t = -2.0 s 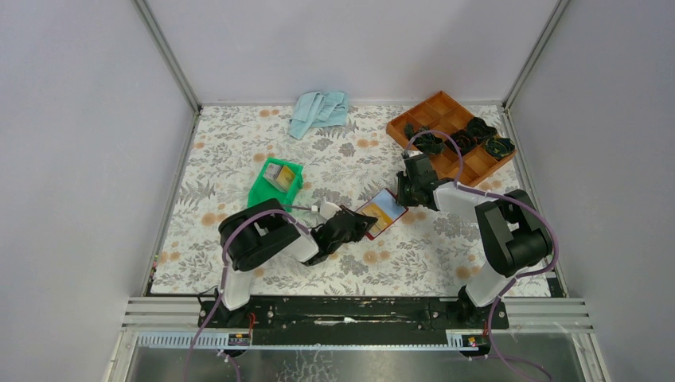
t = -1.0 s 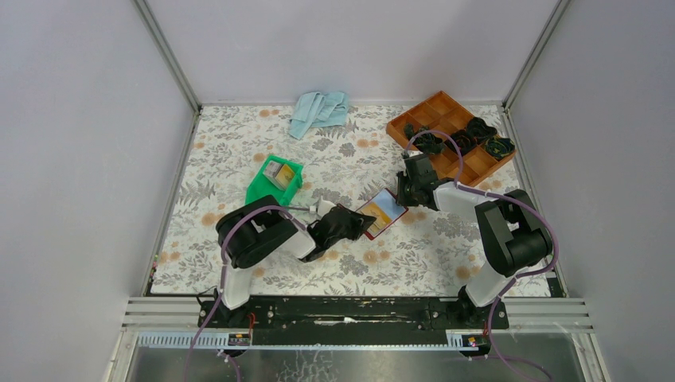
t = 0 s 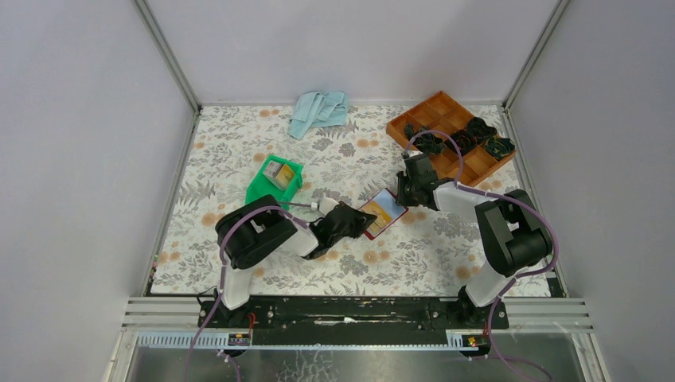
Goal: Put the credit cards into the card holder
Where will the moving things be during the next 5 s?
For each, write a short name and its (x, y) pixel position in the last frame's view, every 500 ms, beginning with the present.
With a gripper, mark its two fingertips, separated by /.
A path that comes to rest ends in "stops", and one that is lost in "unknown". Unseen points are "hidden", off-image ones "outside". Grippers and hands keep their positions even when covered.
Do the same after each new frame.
red card holder with blue pockets: (382, 213) (382, 213) (382, 213) (382, 213) (382, 213) (382, 215) (382, 216) (380, 217) (379, 217) (373, 217) (365, 216)
yellow credit card: (379, 215) (376, 214) (374, 213) (374, 213) (373, 213) (373, 215) (372, 216) (372, 220) (372, 223) (364, 223) (354, 219)
robot's left gripper: (373, 215)/(373, 215) (371, 213)/(371, 213) (370, 212)/(370, 212) (371, 213)/(371, 213) (372, 213)/(372, 213) (372, 215)/(372, 215) (369, 216)/(369, 216) (367, 219)/(367, 219) (372, 226)/(372, 226) (361, 238)/(361, 238) (348, 235)/(348, 235)
robot's right gripper: (397, 201)/(399, 201) (397, 201)/(399, 201) (397, 201)/(399, 201) (397, 202)/(402, 202) (397, 204)/(406, 203) (397, 204)/(407, 204) (395, 204)/(404, 203) (392, 201)/(401, 201) (391, 200)/(398, 200) (390, 202)/(396, 203) (386, 209)/(392, 210)

